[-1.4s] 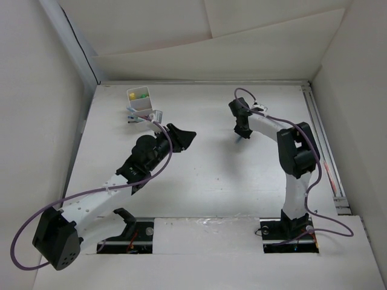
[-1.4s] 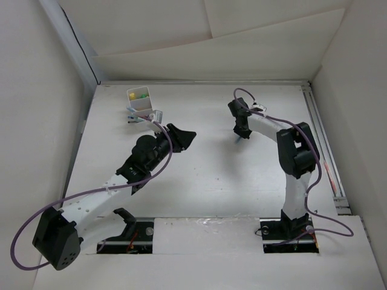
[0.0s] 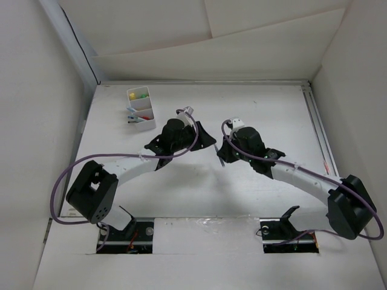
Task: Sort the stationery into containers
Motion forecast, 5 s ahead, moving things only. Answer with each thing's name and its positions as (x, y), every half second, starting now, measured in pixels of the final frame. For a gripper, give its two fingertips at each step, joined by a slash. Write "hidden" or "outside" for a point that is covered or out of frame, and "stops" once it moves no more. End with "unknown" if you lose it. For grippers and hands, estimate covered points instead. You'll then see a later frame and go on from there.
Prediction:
light blue pen: (219, 155) (212, 151) (206, 148) (200, 144) (172, 103) hidden hidden hidden hidden (137, 114) (137, 114)
left gripper: (216, 141)/(215, 143) (211, 137)/(209, 141) (206, 134)/(203, 138) (201, 131)/(197, 136) (170, 97)/(167, 102) (147, 104)/(143, 106) (146, 106)/(141, 107) (144, 108)/(138, 109) (137, 79)/(118, 95) (139, 74)/(110, 93) (158, 118)/(128, 115)
right gripper: (217, 154)/(221, 159) (214, 152)/(220, 160) (211, 151)/(218, 160) (208, 149)/(217, 161) (228, 141)/(233, 153) (231, 138)/(236, 151) (231, 138)/(236, 151) (231, 138)/(236, 151) (231, 138)/(235, 151) (232, 138)/(237, 152) (236, 140)/(242, 156)

